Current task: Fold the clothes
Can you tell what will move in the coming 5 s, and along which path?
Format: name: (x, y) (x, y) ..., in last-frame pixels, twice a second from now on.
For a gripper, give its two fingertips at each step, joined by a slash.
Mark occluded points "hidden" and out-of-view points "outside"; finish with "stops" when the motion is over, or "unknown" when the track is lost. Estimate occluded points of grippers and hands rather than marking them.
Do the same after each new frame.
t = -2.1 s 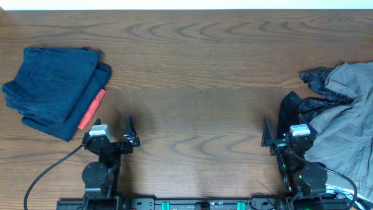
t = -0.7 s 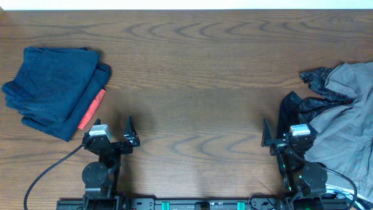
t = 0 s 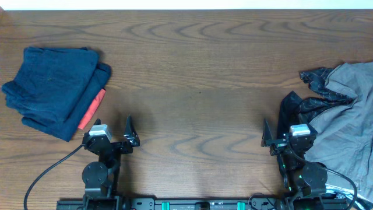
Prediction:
grey shorts: (345, 128) (345, 128) (345, 128) (345, 128) (345, 128) (345, 128) (345, 128) (345, 128) (345, 129) (338, 120) (295, 109)
black printed jersey: (309, 128) (309, 128) (309, 128) (309, 128) (309, 128) (309, 128) (309, 128) (309, 128) (308, 129) (302, 129) (278, 123)
robot's left gripper: (100, 120)/(129, 118) (100, 120)/(129, 117) (107, 131)/(134, 127) (102, 136)/(132, 130) stops
robot's right gripper: (265, 119)/(298, 115) (265, 119)/(297, 115) (267, 122)/(298, 121) (266, 115)/(297, 115) (292, 127)/(322, 140) (304, 137)/(322, 147) (300, 135)/(316, 144) (297, 134)/(313, 143) (306, 140)/(306, 140) (320, 93)/(320, 93) (265, 54)/(265, 54)

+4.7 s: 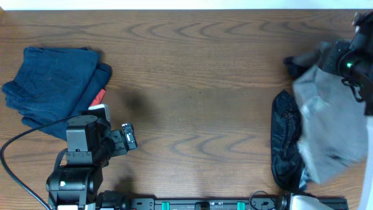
grey shorts: (335, 114) (268, 105) (261, 104) (254, 103) (251, 102) (251, 102) (216, 79) (197, 82) (197, 82) (197, 82) (181, 74)
black printed jersey: (298, 128) (265, 120) (262, 116) (260, 112) (258, 110) (258, 110) (224, 88) (207, 86) stops
robot's left gripper: (102, 133)/(132, 127) (102, 131)/(132, 125) (103, 129)/(132, 122) (127, 118)/(150, 108) (158, 109)/(179, 101) (179, 99)/(179, 99) (136, 25)/(138, 25) (124, 103)/(146, 88) (136, 123)/(156, 113) (157, 128)/(157, 128) (123, 48)/(123, 47)
robot's right gripper: (327, 47)/(327, 47) (229, 59)/(229, 59) (177, 69)/(202, 61) (261, 79)/(293, 86) (284, 86)/(317, 98) (285, 86)/(318, 99) (288, 86)/(321, 99) (288, 86)/(321, 98) (288, 87)/(321, 98) (288, 86)/(321, 98) (271, 77)/(301, 82)

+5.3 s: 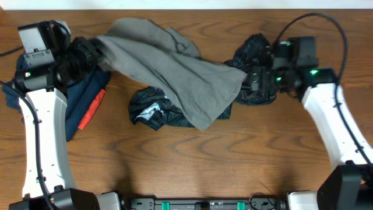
grey shorts: (172, 68) (169, 75) (170, 76) (174, 83) (173, 87) stops
black printed jersey: (207, 89) (207, 89) (208, 90) (288, 106) (297, 118) (297, 118) (297, 118) (310, 119) (325, 120) (326, 121) (329, 124)
robot's left gripper: (100, 54)/(100, 53) (107, 79)/(108, 78) (106, 84)/(107, 83) (104, 88)/(105, 88) stops
robot's right gripper: (246, 77)/(272, 76) (242, 90)/(266, 90) (262, 94)/(262, 94) (354, 126)/(354, 126) (338, 89)/(345, 95) (257, 110)/(264, 110) (248, 119)/(256, 118) (316, 113)/(324, 116) (353, 95)/(366, 106) (291, 93)/(311, 97) (332, 91)/(332, 91)

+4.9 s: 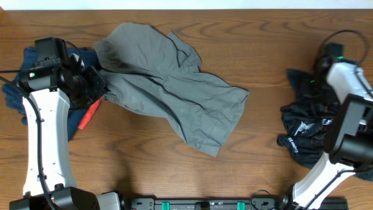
grey shorts: (173, 87) (173, 87) (173, 87) (170, 89) (165, 92) (166, 96) (178, 99) (182, 106) (185, 113) (188, 118) (188, 118)
black printed jersey: (328, 124) (335, 123) (336, 126) stops
robot's left gripper: (105, 90)/(105, 90) (105, 91)/(105, 90) (105, 91)/(106, 91) (103, 99)/(104, 98) (102, 109)/(104, 108) (101, 116)/(102, 115) (127, 141)/(129, 140) (117, 148)/(140, 138) (122, 106)/(140, 98) (123, 109)/(141, 101) (123, 113)/(141, 104)
robot's right gripper: (313, 97)/(313, 97) outside (355, 80)/(371, 92) (249, 122)/(261, 125) (213, 144)/(229, 145) (219, 152)/(219, 152) (268, 144)/(268, 144) (264, 116)/(282, 119) (238, 77)/(255, 75) (198, 58)/(212, 51) (183, 70)/(196, 62)

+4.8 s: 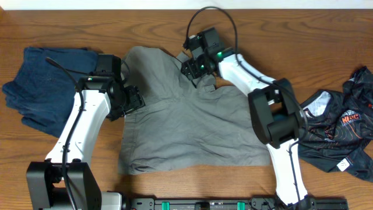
grey shorts: (188, 118) (188, 118) (188, 118) (193, 112) (199, 107) (216, 100) (226, 96) (226, 96) (223, 102) (219, 111) (216, 116)
robot's left gripper: (123, 112)/(141, 103) (123, 113)/(141, 104) (123, 113)/(141, 104) (123, 113)/(141, 104) (123, 113)/(141, 104) (123, 113)/(141, 104) (120, 120)/(144, 109) (132, 121)/(153, 111) (150, 111)/(158, 108) (143, 158)/(150, 154) (143, 93)/(156, 86)
robot's right gripper: (183, 70)/(196, 63) (181, 61)/(196, 53) (177, 46)/(191, 37) (178, 57)/(186, 52) (208, 51)/(208, 51) (288, 52)/(303, 55) (292, 78)/(309, 84) (286, 69)/(303, 76) (286, 68)/(302, 75) (289, 69)/(306, 76) (286, 68)/(306, 75)

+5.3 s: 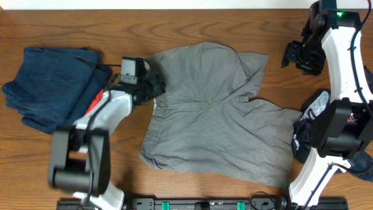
grey shorts: (216, 116) (216, 116) (216, 117) (220, 117) (224, 117) (224, 117) (224, 117) (224, 116) (221, 114) (219, 114) (218, 114)
robot's left gripper: (156, 90)/(166, 85) (161, 93)/(170, 89) (161, 95)/(170, 91) (160, 98)/(169, 93) (161, 99)/(170, 94) (161, 99)/(170, 94) (161, 99)/(170, 95) (161, 100)/(170, 95) (155, 96)/(166, 90) (158, 117)/(172, 113) (161, 124)/(175, 122)
robot's right gripper: (283, 66)/(302, 72) (273, 70)/(291, 76) (256, 70)/(270, 75) (284, 90)/(284, 90) (311, 88)/(315, 91) (260, 52)/(281, 54) (262, 53)/(266, 54) (278, 37)/(285, 40) (284, 72)/(291, 74) (261, 105)/(266, 106) (242, 114)/(247, 115)

